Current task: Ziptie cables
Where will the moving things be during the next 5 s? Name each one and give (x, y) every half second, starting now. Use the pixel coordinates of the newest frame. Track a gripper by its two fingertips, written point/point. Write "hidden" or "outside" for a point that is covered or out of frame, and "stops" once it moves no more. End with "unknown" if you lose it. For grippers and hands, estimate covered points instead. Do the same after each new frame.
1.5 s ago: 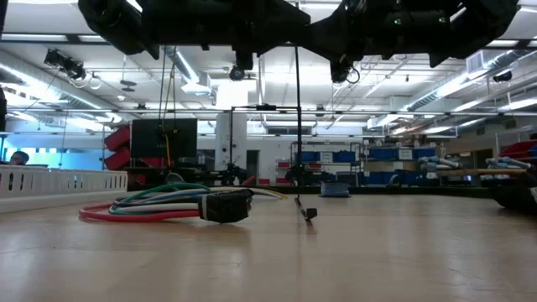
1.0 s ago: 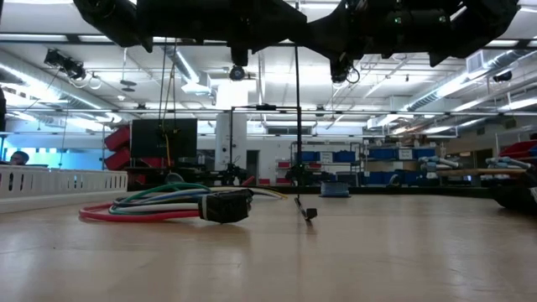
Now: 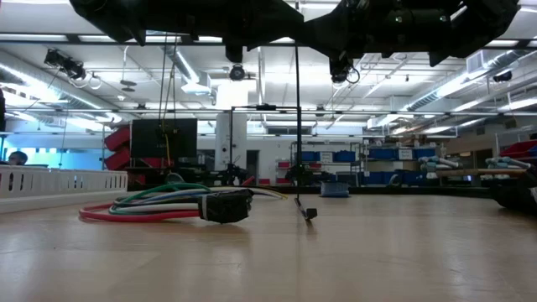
black zip tie: (299, 94) (298, 95) (297, 97) (280, 92) (258, 86) (267, 71) (282, 72) (300, 73) (312, 65) stops
robot's left gripper: (300, 25)/(304, 18) (301, 24)/(302, 22) (301, 17)/(301, 17) (288, 15)/(288, 15) (279, 4)/(279, 4) outside (307, 24)/(307, 24) (336, 36)/(336, 36) (347, 11)/(347, 11) (350, 7)/(350, 7) (347, 15)/(347, 15)
robot's right gripper: (289, 32)/(289, 32) (289, 33)/(289, 33) (290, 34)/(289, 38) (290, 45)/(290, 60) (289, 40)/(292, 67) (289, 36)/(292, 65) (290, 56)/(296, 84) (293, 71)/(298, 94) (296, 73)/(299, 95) (298, 80)/(302, 99) (285, 88)/(286, 106)

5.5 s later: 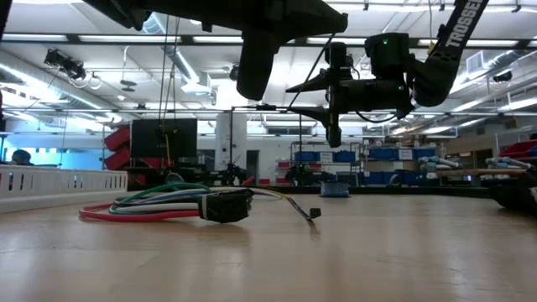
black zip tie: (313, 68) (316, 68) (318, 67) (311, 87) (306, 87) (301, 87) (295, 86) (299, 85) (299, 83) (300, 82) (302, 77)
robot's left gripper: (346, 22)/(346, 22) (348, 21)/(348, 21) (348, 22)/(348, 22) (346, 27)/(346, 27) outside (263, 14)/(263, 14) (287, 20)/(287, 20) (284, 16)/(284, 16) (286, 20)/(286, 20) (286, 20)/(286, 20) outside
robot's right gripper: (286, 92)/(286, 108) (286, 94)/(287, 108) (286, 100)/(286, 103) (282, 93)/(282, 93) (274, 91)/(274, 91) (280, 88)/(280, 88) (288, 83)/(288, 83) (294, 76)/(294, 76) (297, 64)/(297, 64) stops

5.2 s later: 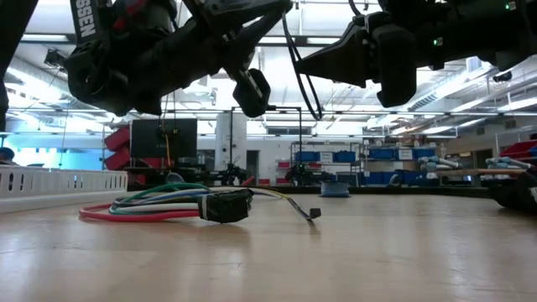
robot's left gripper: (290, 1)/(290, 1) (294, 18)/(294, 18) (288, 16)/(288, 16) (287, 16)/(287, 16) (289, 19)/(289, 19) stops

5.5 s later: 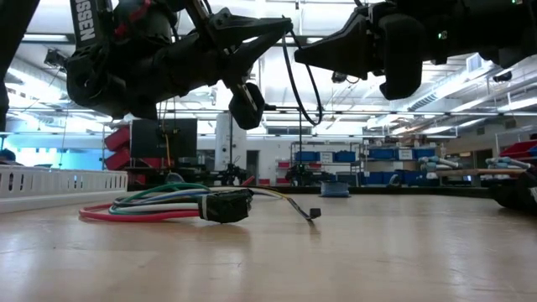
black zip tie: (302, 75) (301, 74) (301, 72) (299, 71) (297, 69) (295, 68) (291, 59) (283, 72) (284, 89) (290, 92) (292, 95)
robot's left gripper: (291, 22)/(291, 22) (291, 25)/(291, 25) (293, 30)/(293, 30) (295, 37)/(295, 37) (295, 37)/(295, 37) (294, 31)/(294, 31) (294, 31)/(294, 31) (281, 39)/(281, 39) (283, 71)/(283, 71) (296, 70)/(296, 70) (296, 69)/(296, 69)
robot's right gripper: (295, 54)/(295, 54) (295, 48)/(295, 48) (294, 40)/(294, 40) (288, 35)/(288, 35) (285, 32)/(285, 32) (284, 36)/(285, 35) (296, 60)/(297, 59) (303, 59)/(306, 55) (289, 34)/(294, 33) (284, 42)/(287, 40) (285, 44)/(285, 44)

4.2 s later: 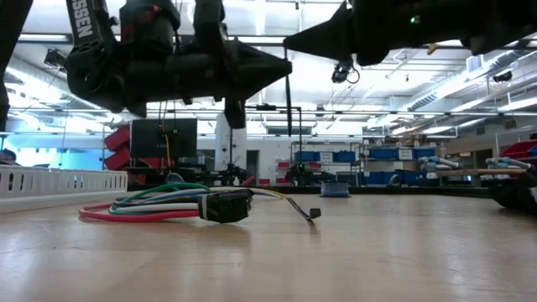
black zip tie: (288, 90) (291, 94) (292, 96) (287, 93) (291, 92) (301, 93) (303, 96) (302, 92) (301, 91) (302, 95) (304, 96)
robot's left gripper: (293, 65)/(293, 65) (296, 69)/(296, 69) (296, 67)/(296, 67) (296, 66)/(295, 58) (296, 64)/(295, 56) (292, 75)/(289, 63) (291, 63)/(288, 51) (302, 65)/(301, 54) (306, 66)/(306, 56) (306, 66)/(306, 61) (306, 70)/(306, 68)
robot's right gripper: (283, 42)/(288, 40) (284, 42)/(286, 41) (285, 48)/(285, 48) (289, 40)/(289, 40) (290, 45)/(290, 45) (303, 48)/(303, 48) (296, 48)/(296, 48) stops

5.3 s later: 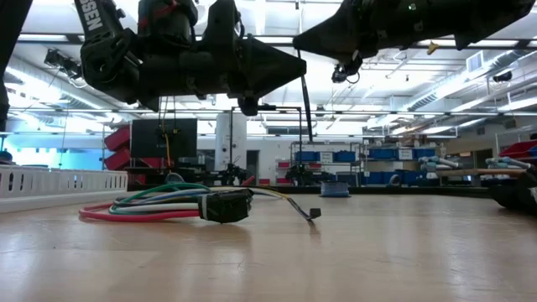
black zip tie: (305, 94) (304, 96) (303, 97) (303, 98) (308, 113) (327, 151) (340, 176) (345, 185) (348, 190) (349, 193) (350, 195)
robot's left gripper: (307, 70)/(307, 68) (306, 77)/(306, 75) (306, 78)/(306, 76) (306, 78)/(306, 76) (305, 87)/(306, 81) (302, 99)/(304, 90) (292, 93)/(293, 84) (292, 94)/(293, 85) (292, 95)/(293, 87) (292, 95)/(293, 87) (294, 80)/(292, 71)
robot's right gripper: (293, 39)/(293, 39) (291, 36)/(291, 36) (292, 36)/(292, 36) (292, 38)/(292, 38) (294, 59)/(294, 59) (311, 119)/(311, 119) (339, 147)/(339, 147) (332, 155)/(332, 155) (329, 162)/(329, 162) (325, 161)/(328, 161) (307, 134)/(309, 137)

